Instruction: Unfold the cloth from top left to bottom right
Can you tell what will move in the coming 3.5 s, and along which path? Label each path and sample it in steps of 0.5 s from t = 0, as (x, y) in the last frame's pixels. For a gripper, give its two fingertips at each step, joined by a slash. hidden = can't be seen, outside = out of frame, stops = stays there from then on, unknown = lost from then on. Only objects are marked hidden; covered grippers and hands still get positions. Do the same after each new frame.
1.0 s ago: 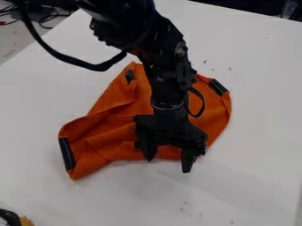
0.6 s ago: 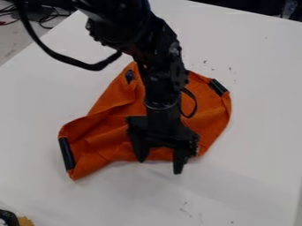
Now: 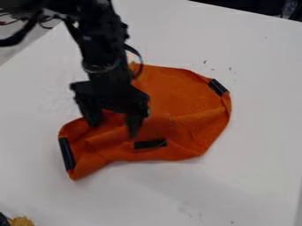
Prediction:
orange cloth: (146, 118) (146, 118) (145, 118) (142, 123) (124, 134) (121, 131) stops
black robot gripper: (94, 126)/(133, 138) (57, 132)/(93, 138) (43, 156)/(67, 163) (46, 154)/(55, 156) (17, 162)/(22, 164) (19, 139)/(25, 140) (17, 127)/(30, 128) (7, 132)/(36, 132)

